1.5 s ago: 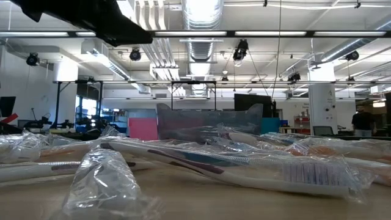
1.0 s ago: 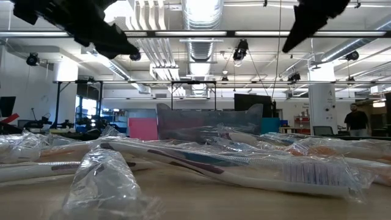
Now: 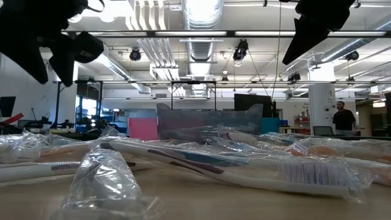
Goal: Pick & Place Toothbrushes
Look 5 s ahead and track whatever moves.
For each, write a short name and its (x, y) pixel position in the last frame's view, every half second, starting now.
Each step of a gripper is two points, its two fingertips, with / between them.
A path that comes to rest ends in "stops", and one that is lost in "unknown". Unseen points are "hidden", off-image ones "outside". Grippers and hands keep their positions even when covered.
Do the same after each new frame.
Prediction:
wrapped purple and white toothbrush: (46, 144) (46, 144) (46, 144) (53, 138) (77, 112) (129, 63) (167, 17) (175, 14) (173, 39) (175, 79) (174, 105)
robot's left gripper: (70, 85)/(47, 82) (56, 128)/(30, 129) (47, 145)/(22, 147) (42, 142)/(34, 143) (50, 117)/(45, 117) (129, 70)/(128, 71) (167, 11)/(168, 12) (176, 14)/(177, 14) (181, 46)/(182, 45) (182, 92)/(184, 91) (173, 107)/(175, 107)
robot's right gripper: (284, 64)/(284, 64) (284, 63)/(284, 63) (284, 63)/(284, 63) (284, 63)/(284, 63) (283, 63)/(283, 63) (282, 63)/(282, 63) (277, 57)/(277, 57) (276, 56)/(276, 56) (276, 57)/(276, 56) (282, 68)/(282, 68) (278, 61)/(278, 61)

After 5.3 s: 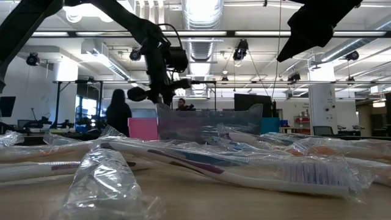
robot's left gripper: (164, 119)/(166, 118) (162, 130)/(164, 129) (162, 131)/(164, 130) (164, 127)/(172, 125) (167, 110)/(175, 106) (162, 81)/(169, 76) (149, 42)/(155, 36) (145, 20)/(148, 13) (124, 55)/(124, 49) (60, 86)/(54, 82) (88, 102)/(78, 101)

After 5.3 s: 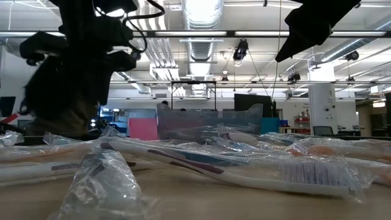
wrapped blue and white toothbrush: hidden hidden hidden hidden hidden hidden (105, 105) (157, 48) (166, 5) (163, 3) (177, 5)
robot's left gripper: (105, 104)/(97, 105) (104, 126)/(97, 128) (97, 136)/(91, 138) (95, 144)/(88, 146) (87, 160)/(80, 162) (88, 152)/(84, 153) (92, 104)/(89, 104) (148, 63)/(147, 63) (168, 8)/(167, 7) (164, 8)/(163, 7) (172, 2)/(171, 1)
robot's right gripper: (277, 60)/(277, 60) (277, 61)/(277, 61) (278, 62)/(278, 62) (278, 62)/(278, 62) (278, 63)/(278, 63) (279, 65)/(279, 65) (279, 66)/(279, 66) (279, 66)/(279, 66) (273, 63)/(273, 63) (264, 58)/(264, 58) (231, 17)/(231, 17)

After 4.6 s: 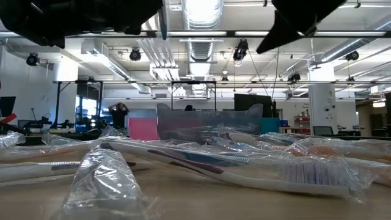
wrapped blue and white toothbrush: (162, 3) (180, 6) (198, 8) (210, 8) (217, 11) (224, 8) (224, 9) (224, 10) (225, 11) (225, 13) (222, 15)
robot's left gripper: (165, 4)/(164, 3) (175, 2)/(174, 1) (199, 10)/(199, 9) (211, 7)/(211, 6) (218, 8)/(217, 7) (225, 7)/(225, 6) (225, 8)/(225, 7) (225, 8)/(225, 7) (225, 22)/(224, 16) (188, 34)/(185, 32) (143, 18)/(137, 10)
robot's right gripper: (258, 52)/(258, 52) (227, 8)/(227, 8) outside outside outside outside outside outside outside outside outside

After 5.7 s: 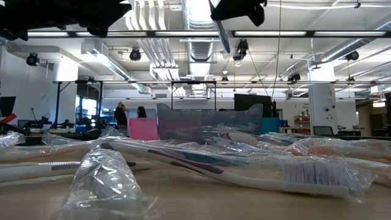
wrapped blue and white toothbrush: (217, 19) (208, 47) (206, 68) (213, 80) (214, 94) (217, 107) (217, 109) (218, 111) (216, 121) (214, 127) (214, 127)
robot's right gripper: (213, 19)/(213, 20) (201, 48)/(201, 48) (203, 70)/(204, 71) (208, 80)/(209, 80) (210, 94)/(211, 94) (214, 110)/(215, 110) (213, 112)/(214, 112) (213, 112)/(215, 113) (212, 112)/(216, 113) (209, 107)/(214, 109) (211, 80)/(213, 82)

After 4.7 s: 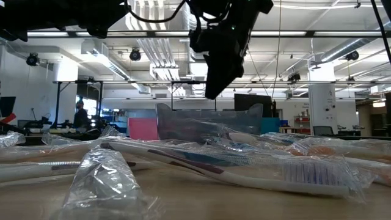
wrapped orange and white toothbrush: (333, 151) (333, 151) (333, 151) (333, 151) (333, 151) (333, 151) (333, 151) (334, 149) (331, 146) (316, 132) (296, 96)
robot's right gripper: (207, 96)/(211, 98) (216, 72)/(218, 74) (237, 44)/(237, 44) (272, 1)/(272, 1) (309, 35)/(309, 35) (280, 91)/(282, 93) (257, 126)/(266, 131) (267, 150)/(276, 151) (266, 150)/(268, 151) (252, 132)/(252, 132) (230, 98)/(230, 99)

